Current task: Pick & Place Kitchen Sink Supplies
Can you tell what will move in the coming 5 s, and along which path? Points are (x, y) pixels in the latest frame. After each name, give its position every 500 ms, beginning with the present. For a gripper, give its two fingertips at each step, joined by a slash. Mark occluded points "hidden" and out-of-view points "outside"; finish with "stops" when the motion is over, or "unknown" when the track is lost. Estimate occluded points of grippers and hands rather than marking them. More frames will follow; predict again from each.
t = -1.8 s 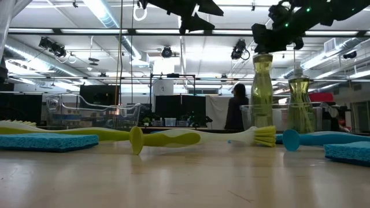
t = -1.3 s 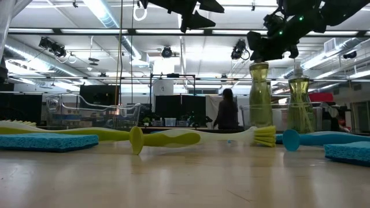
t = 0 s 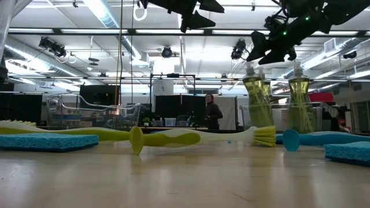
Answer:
robot's left gripper: (215, 24)/(223, 11) (214, 20)/(222, 6) (215, 11)/outside (216, 9)/outside (217, 28)/(227, 15) (220, 44)/(226, 39) (222, 43)/(222, 42) stops
robot's right gripper: (247, 60)/(258, 63) (255, 42)/(263, 48) (264, 14)/(261, 29) outside/(273, 10) (270, 26)/(278, 33) (273, 45)/(279, 47) (274, 50)/(274, 50) (260, 58)/(260, 58) (253, 47)/(253, 47) (244, 54)/(244, 54) (246, 60)/(246, 60)

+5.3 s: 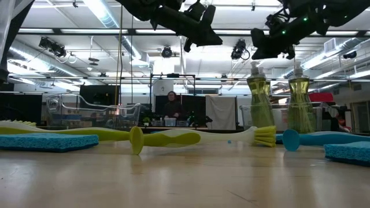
robot's left gripper: (221, 42)/(222, 42) (221, 42)/(222, 42) (222, 42)/(222, 42) (222, 42)/(222, 42) (222, 37)/(223, 37) (226, 0)/outside outside outside outside outside outside
robot's right gripper: (252, 58)/(252, 58) (254, 57)/(254, 57) (257, 61)/(257, 61) (262, 51)/(262, 51) (257, 43)/(257, 43) (265, 21)/(265, 21) outside outside outside outside outside

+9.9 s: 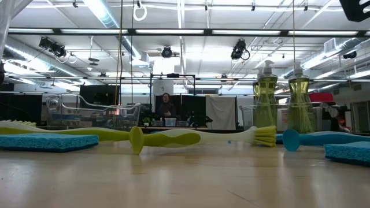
yellow soap pump bottle: hidden (367, 52) (342, 36) (314, 22) (301, 32) (310, 36) (315, 41) (313, 46) (311, 50) (304, 49) (298, 55)
robot's right gripper: outside outside outside outside/(283, 4) (279, 15)/(284, 21) (291, 25)/(300, 28) (298, 33)/(309, 34) (296, 39)/(308, 41) (292, 43)/(303, 45) (283, 40)/(293, 42) (281, 46)/(291, 46)

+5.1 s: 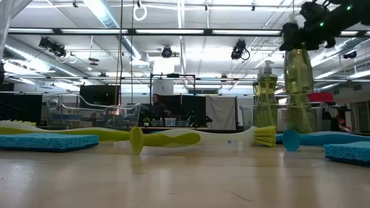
yellow soap pump bottle: (297, 56) (293, 69) (294, 80) (295, 90) (297, 95) (300, 96) stops
yellow soap pump bottle: (300, 99) (294, 100) stops
robot's left gripper: outside outside outside outside outside outside outside outside (179, 5)/outside (173, 14)/(174, 4) (163, 34)/(163, 24)
robot's right gripper: (280, 49)/(289, 50) (276, 59)/(285, 60) (275, 70)/(285, 71) (274, 71)/(290, 75) (268, 60)/(282, 63) (269, 41)/(283, 42) (264, 22)/(268, 27) (260, 28)/(259, 35) (279, 65)/(269, 70) (290, 87)/(271, 88) (295, 96)/(272, 96)

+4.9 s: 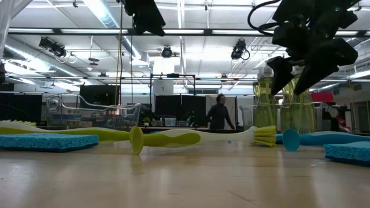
robot's left gripper: (164, 35)/(164, 26) (149, 36)/(149, 27) (154, 26)/(155, 18) (157, 22)/(158, 13) (158, 22)/(159, 13) (157, 23)/(159, 14) (157, 24)/(159, 15) (157, 25)/(159, 18) stops
robot's right gripper: (295, 94)/(273, 95) (296, 107)/(273, 106) (290, 117)/(271, 114) (305, 115)/(282, 113) (302, 121)/(275, 114) (306, 135)/(284, 128) (304, 140)/(284, 133) (302, 145)/(284, 137) (296, 143)/(279, 136) (290, 145)/(274, 137) (284, 143)/(276, 138)

